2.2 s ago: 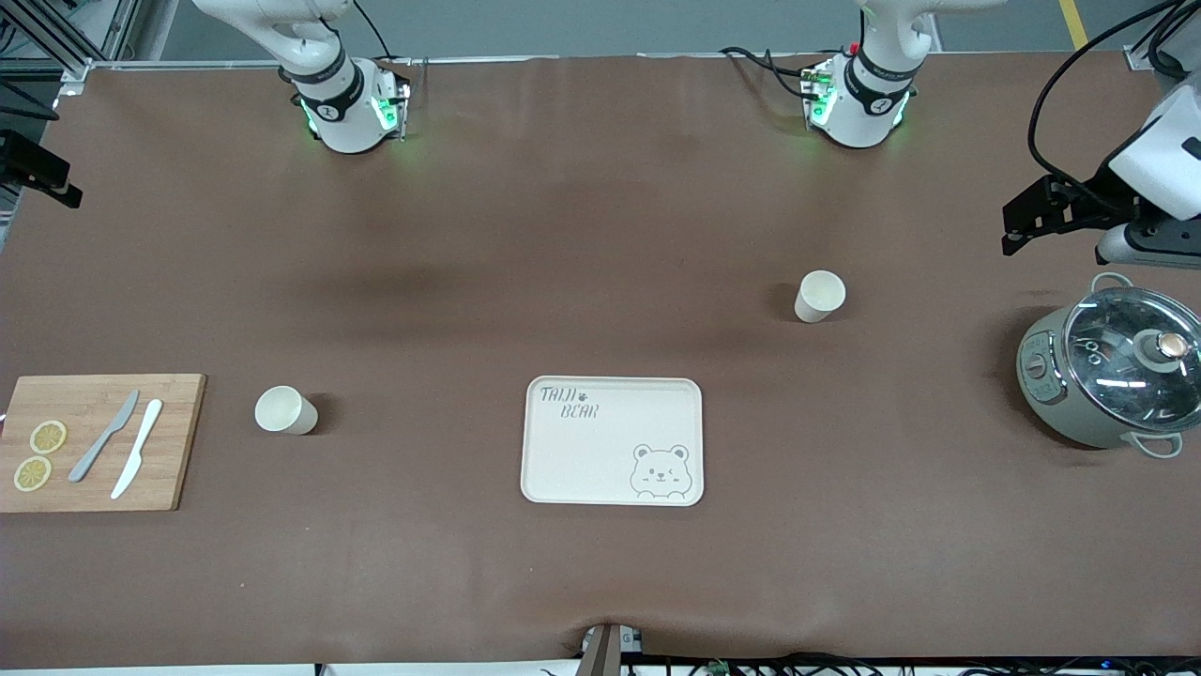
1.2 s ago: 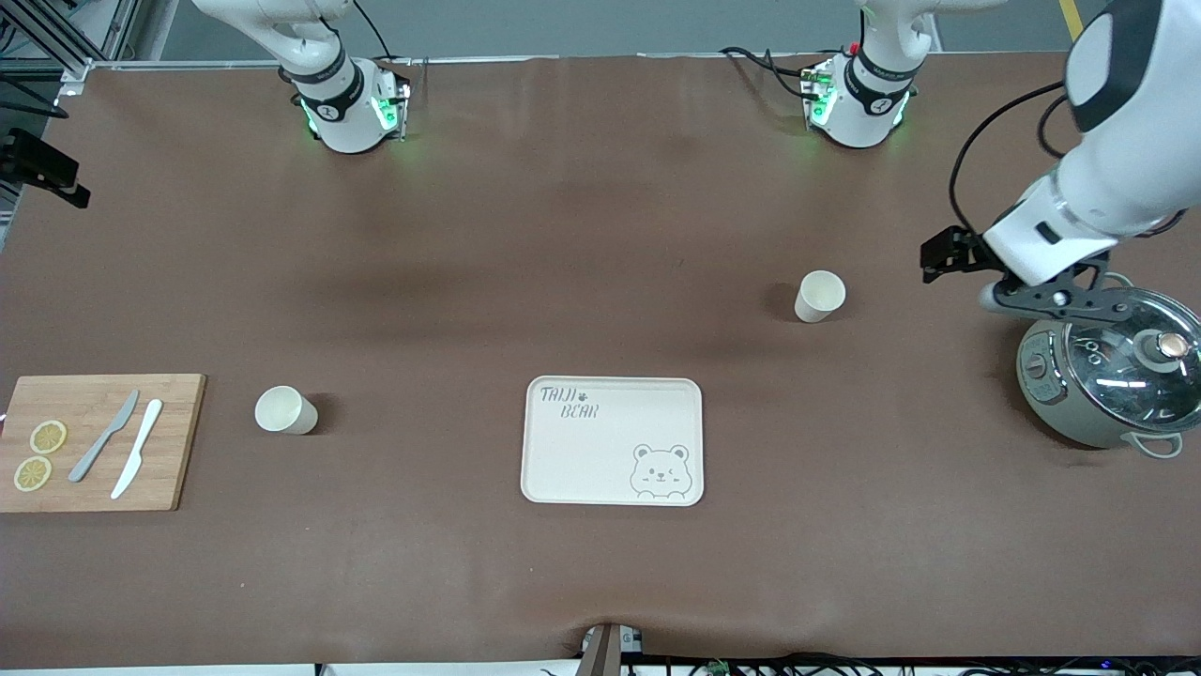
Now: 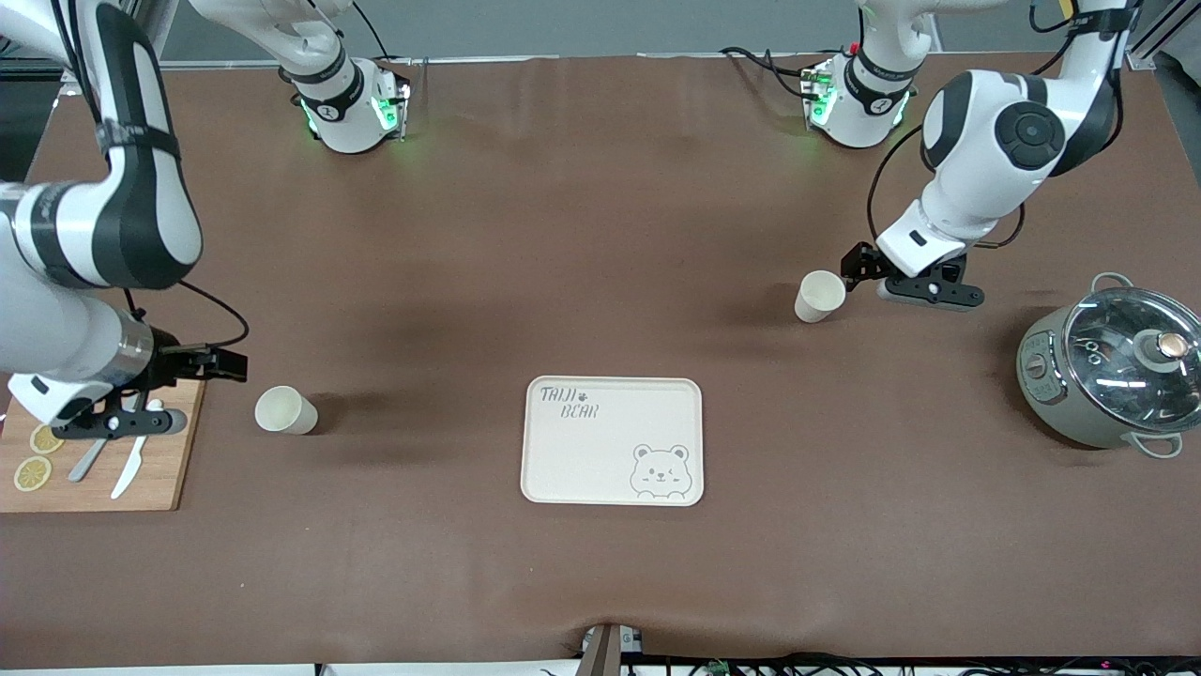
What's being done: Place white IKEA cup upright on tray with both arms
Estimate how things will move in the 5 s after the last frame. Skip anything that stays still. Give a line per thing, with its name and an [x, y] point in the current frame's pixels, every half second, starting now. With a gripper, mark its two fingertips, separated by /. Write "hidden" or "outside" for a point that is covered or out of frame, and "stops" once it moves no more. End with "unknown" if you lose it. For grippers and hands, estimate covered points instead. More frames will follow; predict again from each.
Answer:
white cup: [820, 297] [820, 297] [820, 297] [820, 297] [815, 297] [811, 301] [808, 321] [777, 353] [700, 368] [671, 382] [666, 396]
robot's left gripper: [851, 288]/[907, 296] [839, 291]/[891, 299] [818, 302]/[867, 310] [814, 299]/[862, 307] [814, 300]/[846, 303] [825, 302]/[827, 302] [827, 324]/[829, 324] [798, 365]/[800, 365] [718, 375]/[720, 375] [687, 388]/[689, 388] [683, 400]/[685, 400]
robot's right gripper: [177, 379]/[241, 375] [159, 404]/[219, 393] [168, 432]/[224, 413] [185, 439]/[238, 414] [204, 436]/[253, 409] [215, 441]/[262, 414] [225, 442]/[271, 413] [236, 441]/[280, 413] stops

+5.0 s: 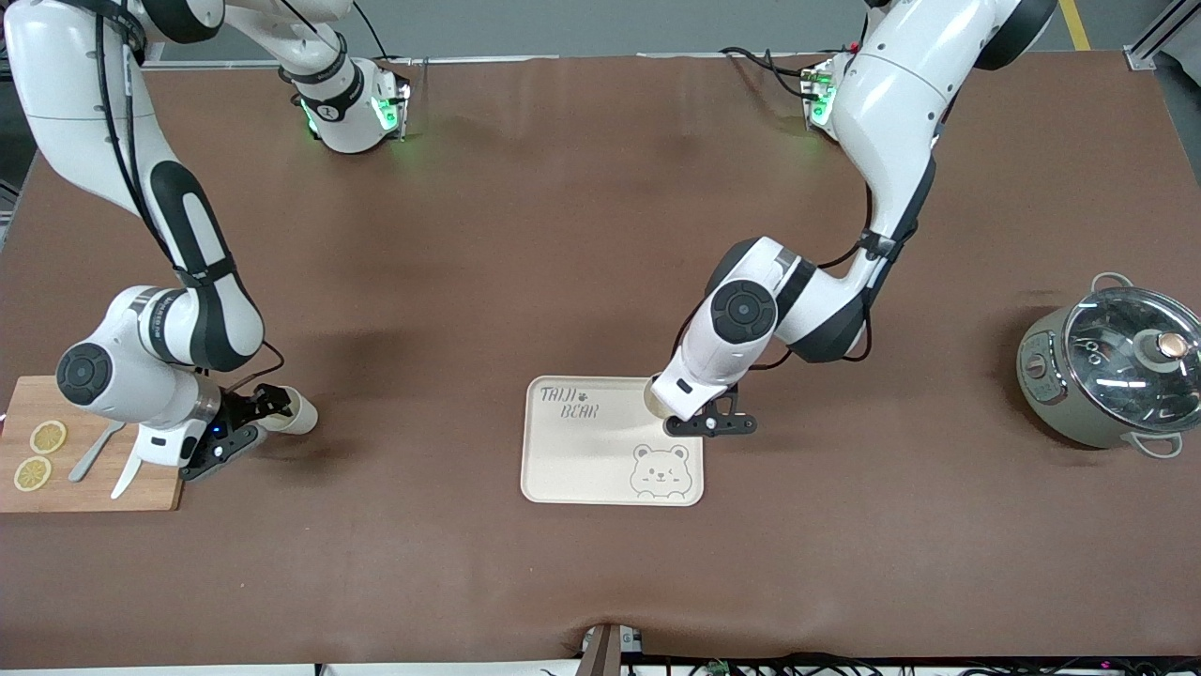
white cup: [666, 396] [664, 405] [661, 414] stops
white cup: [285, 409] [285, 409] [284, 409] [283, 409] [313, 403] [380, 398] [453, 399] [513, 406] [537, 409] [557, 410] [574, 411]
robot's left gripper: [683, 401]/[685, 401] [675, 418]/[677, 418] [675, 426]/[677, 426] [662, 428]/[696, 427] [658, 425]/[710, 424] [677, 409]/[733, 405] [742, 404]/[803, 396] [896, 390]/[966, 389] [1008, 354]/[1082, 363] [1066, 319]/[1143, 326] [1044, 308]/[1122, 314]
robot's right gripper: [241, 441]/[286, 413] [257, 435]/[278, 421] [267, 429]/[269, 428] [270, 425]/[272, 424] [296, 409]/[299, 409] [364, 392]/[366, 393] [438, 393]/[440, 394] [508, 398]/[510, 399] [530, 405]/[531, 406] [545, 408]/[546, 410] [559, 407]/[561, 408]

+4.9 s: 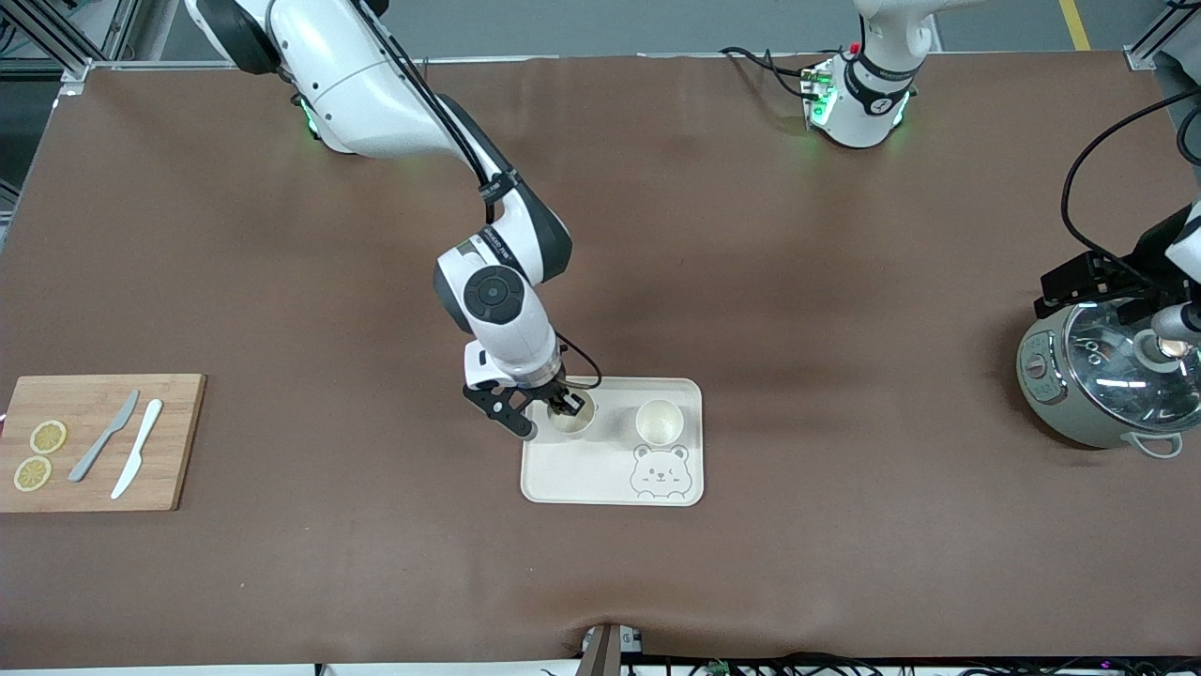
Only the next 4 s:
robot's left gripper: [1041, 312]/[1118, 318] [1038, 286]/[1119, 293] [1030, 258]/[1113, 267] [1007, 240]/[1088, 251] [995, 227]/[1077, 241] [994, 230]/[1075, 245] [987, 242]/[1067, 255] [967, 250]/[1046, 260] [962, 250]/[1041, 260]
robot's right gripper: [558, 407]/[560, 408] [565, 406]/[567, 408] [565, 405]/[570, 408] [547, 396]/[581, 418] [537, 396]/[579, 421] [490, 324]/[543, 353] [381, 223]/[442, 246] [185, 216]/[255, 225] [79, 224]/[149, 226]

